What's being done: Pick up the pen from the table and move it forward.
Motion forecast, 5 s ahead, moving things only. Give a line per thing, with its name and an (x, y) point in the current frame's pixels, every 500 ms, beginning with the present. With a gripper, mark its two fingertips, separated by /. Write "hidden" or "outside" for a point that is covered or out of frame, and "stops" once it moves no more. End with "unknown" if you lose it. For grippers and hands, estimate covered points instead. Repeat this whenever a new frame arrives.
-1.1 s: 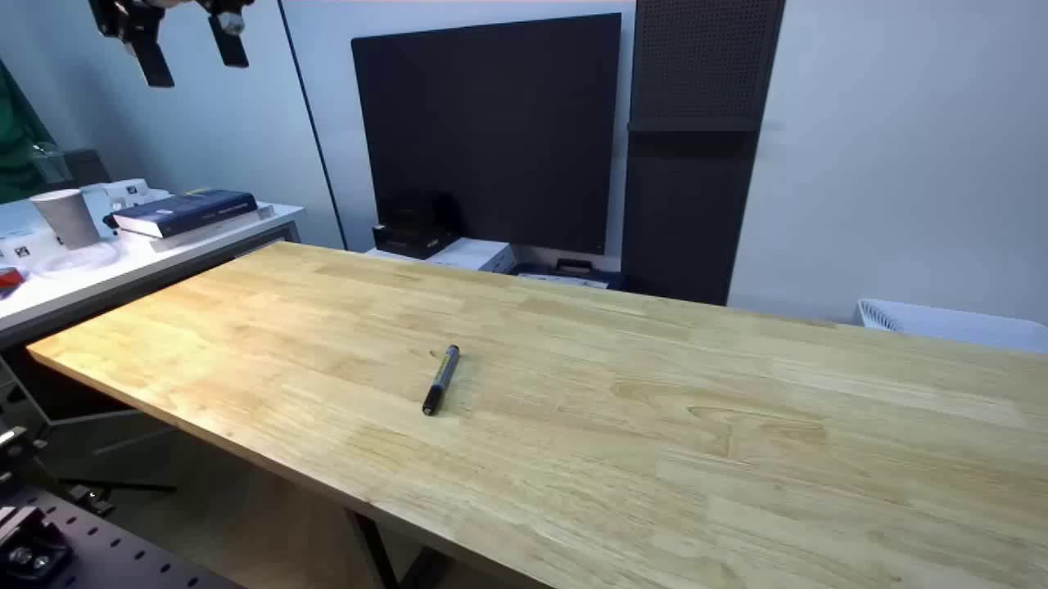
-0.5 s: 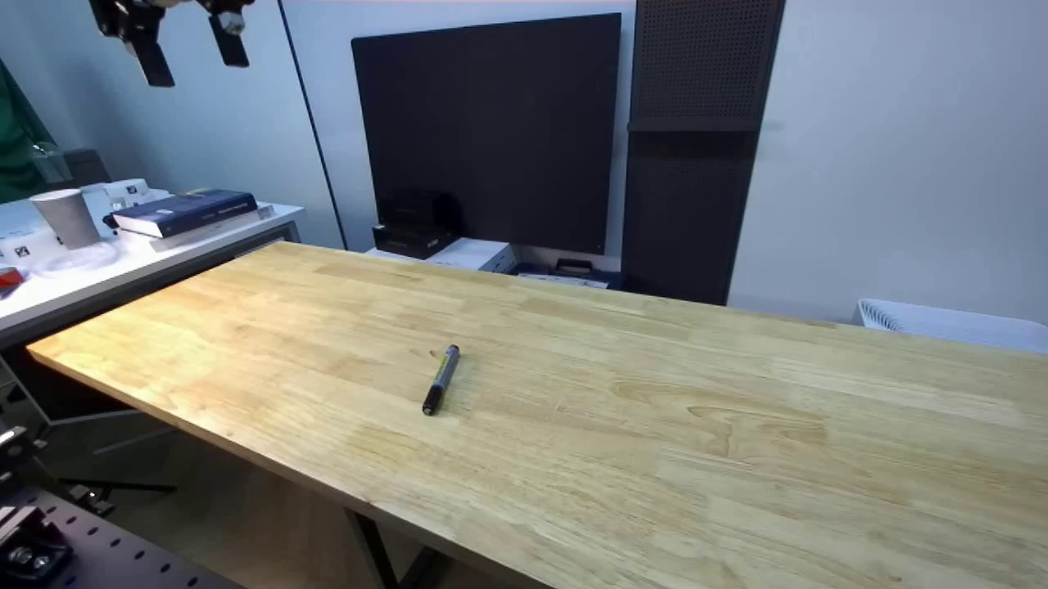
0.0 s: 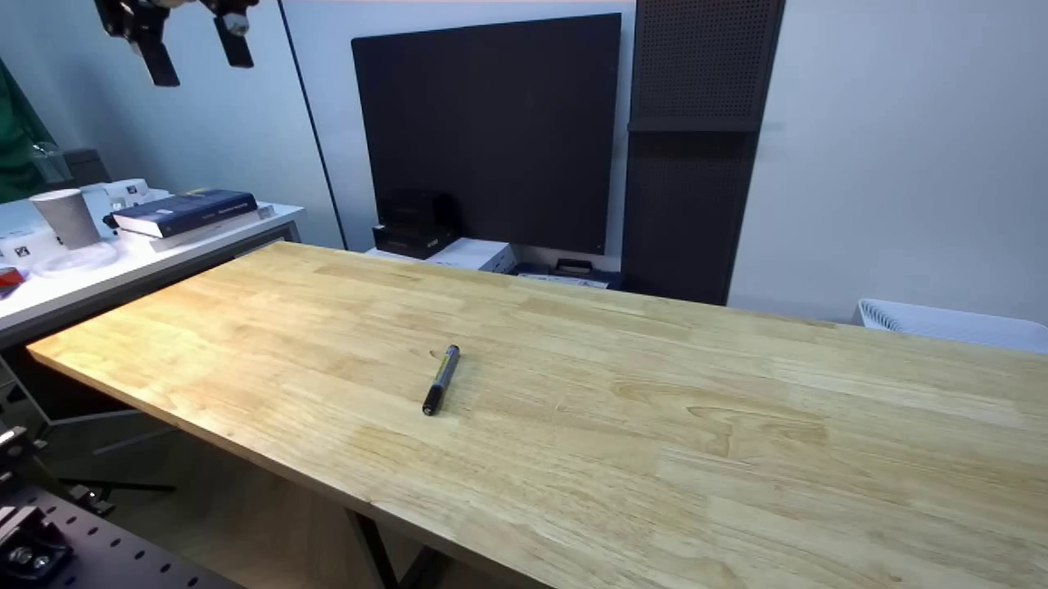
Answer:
gray pen with black cap: (440, 380) (440, 380) (440, 380) (440, 380) (440, 380) (440, 380) (440, 380) (439, 380) (438, 380) (447, 352) (471, 292)
gripper: (244, 64)/(175, 81) (387, 111)/(326, 119) (481, 221)/(418, 221) (487, 254)/(426, 252) (479, 260)/(419, 263) (455, 315)/(394, 316) (447, 369)/(385, 367) (454, 392)/(400, 386) (448, 396)/(425, 393) (452, 366)/(439, 365) (480, 295)/(468, 295)

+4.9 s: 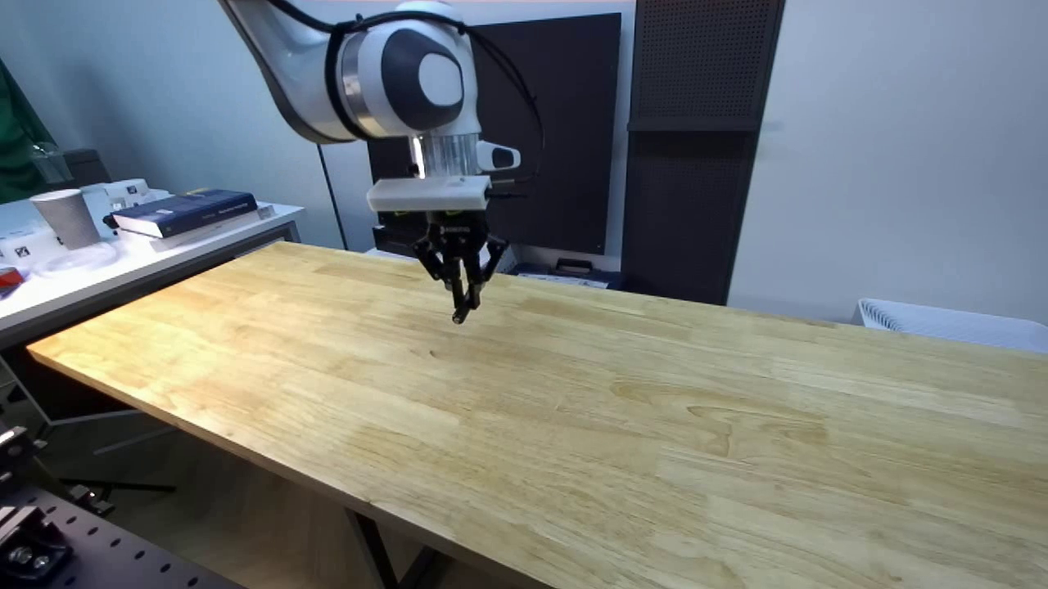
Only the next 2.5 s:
gray pen with black cap: (467, 296) (502, 267) (513, 298) (517, 309) stops
gripper: (476, 305)/(463, 304) (511, 276)/(499, 275) (519, 312)/(508, 311) (523, 320)/(508, 319) (531, 291)/(491, 289) (511, 268)/(459, 266)

